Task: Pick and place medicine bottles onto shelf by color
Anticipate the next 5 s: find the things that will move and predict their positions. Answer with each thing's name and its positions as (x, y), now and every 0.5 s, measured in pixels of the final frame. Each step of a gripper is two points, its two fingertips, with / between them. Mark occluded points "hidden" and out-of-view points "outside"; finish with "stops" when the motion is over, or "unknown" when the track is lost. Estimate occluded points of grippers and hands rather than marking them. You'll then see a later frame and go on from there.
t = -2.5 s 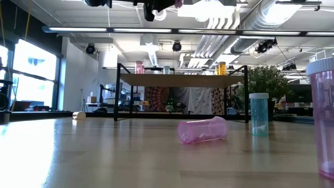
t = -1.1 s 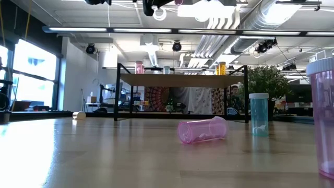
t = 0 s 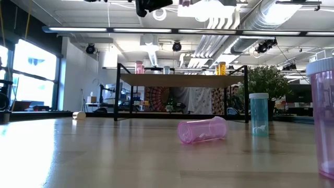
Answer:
small pink medicine bottle: (186, 1) (203, 8) (200, 33) (196, 49) (194, 63) (193, 71) stops
robot's left gripper: (173, 2)/outside outside outside outside outside outside outside outside outside (140, 9)/(144, 4) (136, 22)/(139, 15)
robot's right gripper: outside (205, 0)/(208, 3) (197, 28)/(201, 31) (192, 49)/(196, 51) (190, 57)/(194, 59) (190, 67)/(193, 67) (189, 68)/(192, 69) (188, 68)/(194, 69) (188, 58)/(195, 60) (187, 39)/(195, 45) (210, 34)/(217, 40)

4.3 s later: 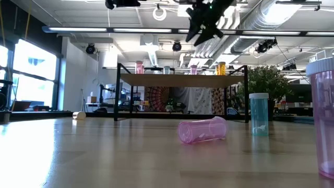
teal medicine bottle: (259, 114) (259, 114) (259, 114) (259, 114) (259, 114) (259, 114) (258, 114) (254, 113) (209, 76) (176, 37) (169, 40)
robot's left gripper: (141, 5)/(147, 0) (136, 21)/(139, 16) (136, 21)/(139, 14) (136, 22)/(139, 13) (137, 18)/(139, 7) (136, 18)/(139, 8) (136, 18)/(139, 8) (136, 18)/(139, 9) (134, 24)/(138, 17) (130, 32)/(135, 26) (131, 32)/(135, 26)
robot's right gripper: (186, 42)/(193, 46) (196, 36)/(204, 42) (247, 39)/(251, 44) (281, 38)/(285, 52) (281, 44)/(275, 62) (269, 85)/(263, 93) (254, 99)/(253, 103) (254, 101)/(253, 103) (209, 63)/(210, 68) (169, 24)/(172, 27) (165, 29)/(167, 31)

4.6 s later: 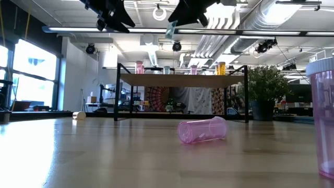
teal medicine bottle: (171, 29) (168, 43) (165, 57) (165, 66) stops
robot's left gripper: (129, 32)/(135, 27) (131, 32)/(135, 26) (130, 32)/(135, 26) (130, 32)/(135, 26) (130, 32)/(135, 26) (130, 32)/(135, 26) (130, 32)/(135, 26) (133, 29)/(136, 22) (137, 18)/(140, 4) outside (167, 7)/outside
robot's right gripper: (169, 21)/(172, 25) (165, 38)/(167, 40) (161, 51)/(164, 53) (162, 60)/(166, 62) (163, 65)/(167, 66) (162, 65)/(168, 67) (161, 62)/(169, 65) (169, 29)/(176, 34) outside/(189, 3) outside/(203, 1) outside

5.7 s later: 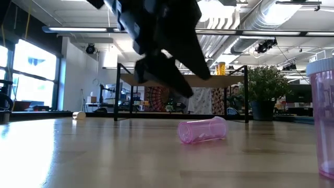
larger pink medicine bottle: (203, 131) (203, 130) (202, 130) (198, 128) (201, 105) (213, 61) hidden hidden hidden hidden hidden
robot's left gripper: (192, 95)/(207, 79) (201, 114)/(219, 99) (198, 134)/(216, 127) (196, 136)/(205, 135) (199, 131)/(205, 130) (221, 46)/(226, 37) outside outside outside outside outside

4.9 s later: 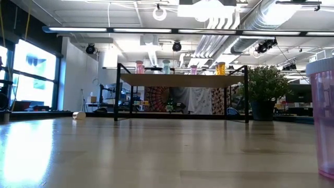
larger pink medicine bottle: hidden hidden hidden hidden hidden hidden (210, 18) (199, 42) (196, 57) (196, 65) (196, 68)
robot's right gripper: outside outside outside outside outside outside (203, 14)/(206, 17) (193, 38)/(195, 40) (191, 53)/(193, 55) (190, 60)/(193, 61) (190, 64)/(192, 65)

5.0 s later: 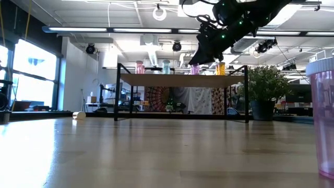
robot's left gripper: outside outside outside outside (99, 37)/(101, 36) (74, 63)/(86, 63) (71, 75)/(87, 75) (69, 92)/(86, 94) (69, 99)/(85, 100) (71, 109)/(88, 111) (74, 115)/(90, 117)
robot's right gripper: (190, 64)/(192, 65) (190, 64)/(193, 65) (188, 60)/(193, 61) (188, 43)/(193, 45) (194, 12)/(199, 15) (201, 13)/(205, 15) (202, 15)/(206, 17) stops

